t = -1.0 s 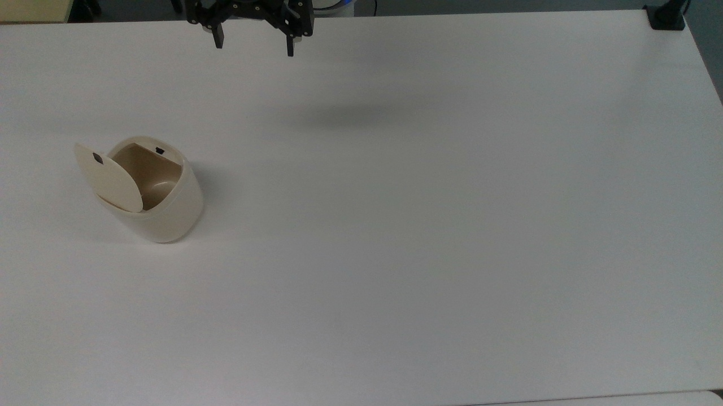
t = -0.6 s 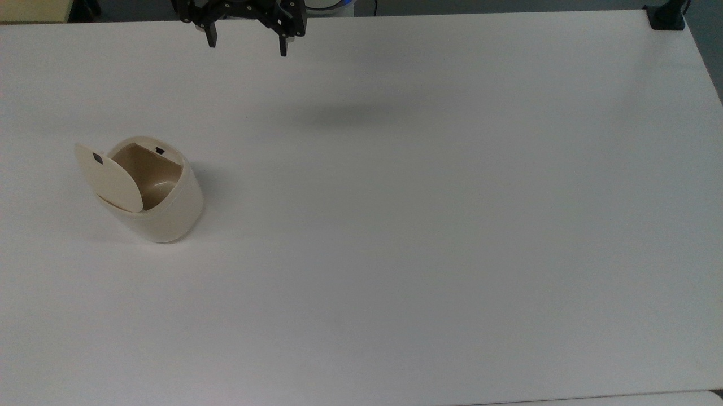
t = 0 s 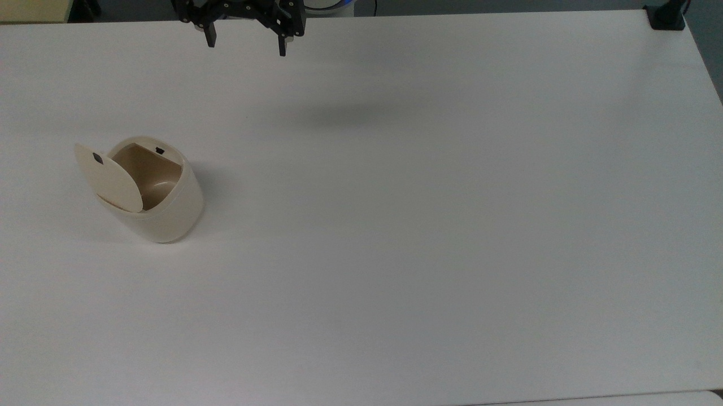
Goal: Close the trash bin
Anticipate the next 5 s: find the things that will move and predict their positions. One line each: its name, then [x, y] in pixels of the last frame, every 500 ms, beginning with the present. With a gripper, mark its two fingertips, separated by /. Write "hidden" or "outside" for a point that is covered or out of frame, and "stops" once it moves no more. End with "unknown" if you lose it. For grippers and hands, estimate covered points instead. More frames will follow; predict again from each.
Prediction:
gripper: [216, 44]/[281, 52] [217, 46]/[278, 52] [227, 51]/[270, 54] [245, 55]/[252, 56] [245, 55]/[252, 56] [236, 59]/[243, 59] [218, 72]/[225, 73] [210, 82]/[217, 83] [213, 90]/[220, 91] [203, 100]/[210, 101] [148, 120]/[155, 122]

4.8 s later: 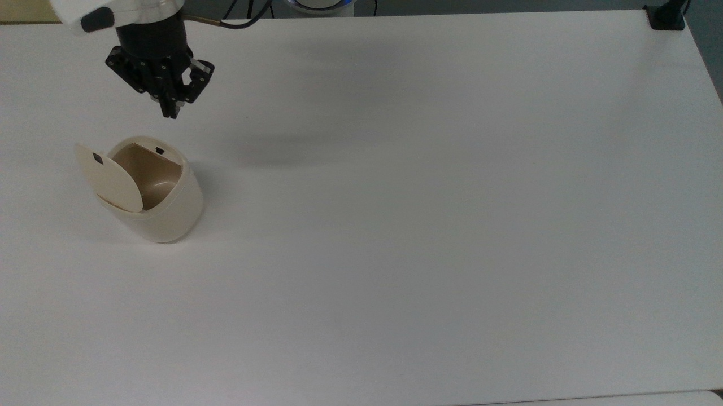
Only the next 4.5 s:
beige trash bin lid: [110, 178] [110, 178] [111, 178] [121, 174] [134, 174] [139, 175] stops
gripper: [168, 116]/[175, 117] [88, 140]/[96, 142] [68, 172]/[75, 174] [106, 166]/[112, 168] [135, 164]/[142, 165] [143, 169]/[150, 170] [185, 141]/[194, 142] [250, 96]/[259, 97] [265, 76]/[289, 78] [241, 69]/[304, 74]

